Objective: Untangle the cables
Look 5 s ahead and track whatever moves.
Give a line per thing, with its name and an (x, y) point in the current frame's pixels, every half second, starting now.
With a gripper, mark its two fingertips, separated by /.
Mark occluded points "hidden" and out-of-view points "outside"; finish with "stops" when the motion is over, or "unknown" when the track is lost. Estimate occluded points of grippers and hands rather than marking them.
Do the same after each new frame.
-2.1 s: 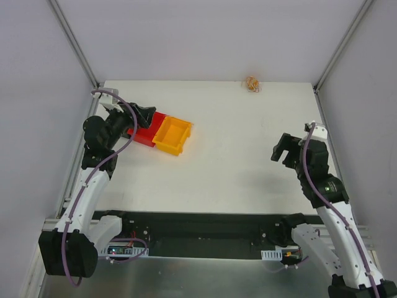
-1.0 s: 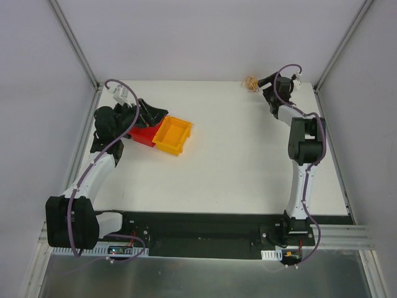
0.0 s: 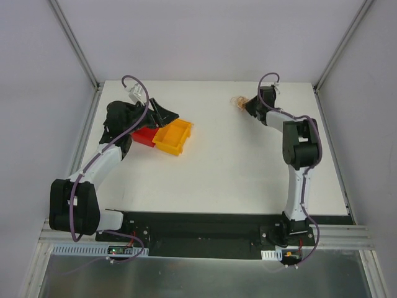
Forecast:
yellow cable: (241, 102) (222, 163) (221, 171) (222, 170) (222, 170) (221, 170) (220, 171) (220, 169) (220, 155) (213, 150) (207, 166)
red cable: (241, 103) (222, 163) (221, 170) (222, 170) (222, 170) (221, 170) (220, 170) (226, 171) (244, 167) (255, 167) (219, 177)
yellow cable: (242, 102) (224, 163) (223, 171) (224, 170) (224, 170) (223, 170) (222, 171) (227, 172) (246, 169) (257, 169) (219, 179)
white cable: (242, 104) (226, 160) (225, 167) (226, 166) (226, 166) (226, 166) (225, 166) (229, 168) (247, 166) (256, 168) (224, 178)
robot's left gripper: (169, 115)/(178, 114) (180, 119)/(189, 120) (211, 149)/(219, 153) (211, 165)/(216, 167) (214, 163)/(219, 164) (216, 163)/(220, 164) (218, 166)/(219, 166) (223, 168)/(223, 168) (190, 138)/(190, 138) (155, 124)/(155, 124) (177, 135)/(178, 136)
robot's right gripper: (245, 106)/(245, 106) (227, 164)/(228, 164) (231, 170)/(240, 171) (230, 174)/(237, 176) (227, 173)/(234, 175) (226, 173)/(233, 174) (225, 172)/(233, 174) (224, 171)/(227, 172) (250, 172)/(250, 172) (266, 170)/(268, 172) (244, 168)/(255, 172)

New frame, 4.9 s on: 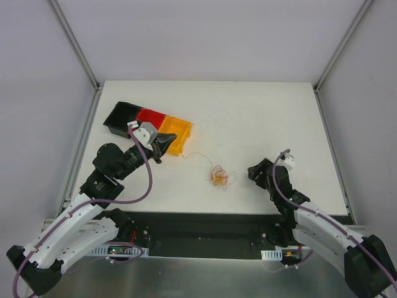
yellow cable: (208, 168) (203, 155) (181, 129) (164, 145) (177, 189) (189, 200) (178, 176) (176, 176) (190, 202) (190, 199) (188, 196)
red cable: (219, 176) (220, 178) (226, 171) (231, 169) stops
yellow cable: (219, 179) (220, 180) (228, 172) (233, 171) stops
white cable: (224, 178) (222, 179) (228, 171) (234, 169) stops
robot's left gripper: (176, 134)/(176, 135) (183, 132)/(183, 133) (146, 109)/(146, 109) (140, 112)/(141, 112) (172, 168)/(173, 168) (177, 173)/(178, 173) (167, 128)/(167, 128) (174, 146)/(175, 146) (180, 174)/(180, 174) (179, 170)/(180, 170) (180, 167)/(180, 167)
robot's right gripper: (248, 169)/(259, 174) (197, 163)/(208, 154) (227, 155)/(234, 156) (246, 150)/(257, 158) (241, 151)/(253, 158) (239, 151)/(250, 158) (238, 151)/(249, 158) (238, 151)/(249, 158) (233, 152)/(245, 158) (209, 180)/(225, 173) (206, 208)/(215, 201)

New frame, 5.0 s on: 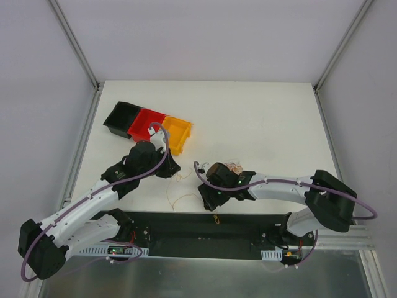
yellow cable: (188, 196) (189, 196) (188, 187) (190, 181) (193, 186) (192, 181) (189, 175) (190, 176) (195, 184) hidden (184, 152)
robot's left gripper: (180, 167)/(180, 167) (180, 168)/(180, 168) (180, 168)/(180, 168) (183, 176)/(184, 176) (191, 176)/(196, 176) (186, 180)/(201, 184) (169, 176)/(187, 178) (170, 176)/(189, 179) (189, 176)/(203, 183) (196, 179)/(197, 180) (187, 170)/(188, 170)
robot's right gripper: (206, 208)/(215, 201) (201, 183)/(212, 177) (203, 201)/(204, 200) (193, 168)/(193, 168) (193, 173)/(193, 173) (193, 172)/(193, 172) (193, 172)/(194, 172) (193, 173)/(193, 173) (191, 169)/(191, 169) (189, 169)/(190, 169) (203, 164)/(213, 161)

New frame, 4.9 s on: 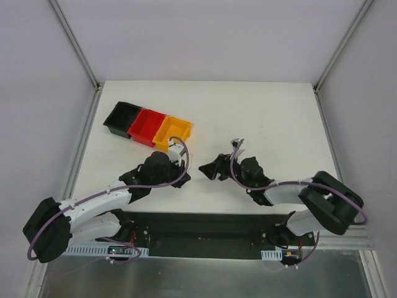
yellow cable: (188, 165) (174, 115) (172, 126) (171, 142) (174, 166) (174, 166) (174, 166) (172, 159) (171, 132) (171, 120) (172, 133)
robot's left gripper: (190, 176)/(190, 177) (183, 124)/(183, 124) (178, 133)/(179, 133) (169, 134)/(179, 133) (168, 129)/(182, 131) (149, 158)/(165, 158) (162, 178)/(172, 170) (169, 173)/(170, 173) (163, 144)/(163, 144) (161, 123)/(161, 123) (163, 136)/(163, 136)
robot's right gripper: (199, 167)/(209, 165) (212, 166)/(224, 163) (211, 167)/(224, 163) (211, 168)/(223, 165) stops

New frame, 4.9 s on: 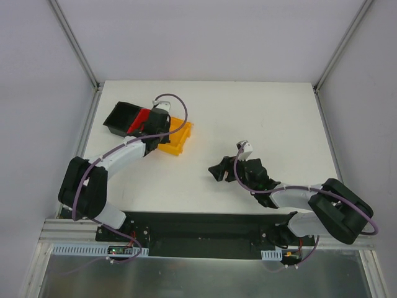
red cable: (231, 169) (231, 169) (231, 169) (228, 169) (216, 168) (215, 168) stops
yellow cable: hidden hidden (234, 171) (230, 171) (218, 169) stops
white cable: hidden hidden (234, 169) (231, 168) (218, 166) stops
robot's left gripper: (163, 135)/(164, 135) (154, 135)/(167, 136) (183, 130)/(193, 132) (203, 154)/(210, 155) (205, 158)/(209, 159) (202, 161)/(208, 163) (205, 166)/(210, 168) (204, 168)/(209, 170) (206, 167)/(206, 167) (196, 156)/(197, 156) (163, 153)/(165, 154)
robot's right gripper: (209, 168)/(221, 166) (209, 169)/(221, 166) (228, 161)/(241, 162) (238, 171)/(248, 175) (220, 167)/(220, 167) (219, 169)/(219, 169) (223, 167)/(223, 167) (223, 167)/(223, 167) (223, 167)/(223, 167) (225, 161)/(225, 161) (234, 164)/(235, 165)

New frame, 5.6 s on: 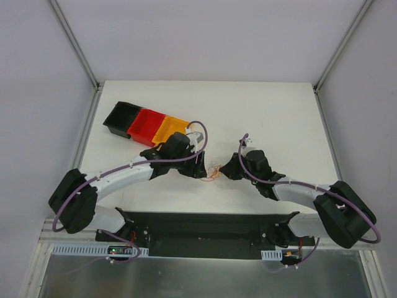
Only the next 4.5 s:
red cable: (212, 174) (212, 174) (211, 175) (205, 183) (204, 183) (204, 185) (168, 112) (170, 169) (175, 174) (177, 175)
yellow cable: (215, 173) (215, 173) (215, 174) (207, 185) (206, 187) (202, 184) (215, 174) stops
white cable: (215, 169) (215, 169) (214, 171) (208, 183) (207, 185) (205, 192) (212, 179) stops
robot's left gripper: (198, 172)/(207, 175) (205, 172)/(211, 176) (206, 176)/(207, 176) (207, 176)/(207, 177) (209, 178)/(209, 178) (210, 170)/(211, 170) (146, 94)/(147, 94) (178, 139)/(178, 139) (168, 168)/(169, 168) (172, 169)/(173, 169)
robot's right gripper: (221, 169)/(221, 169) (219, 168)/(220, 168) (221, 168)/(222, 168) (212, 173)/(226, 169) (204, 183)/(217, 172) (201, 172)/(210, 169) (229, 162)/(237, 164) (216, 164)/(229, 162) (214, 166)/(227, 163) (212, 169)/(226, 165)

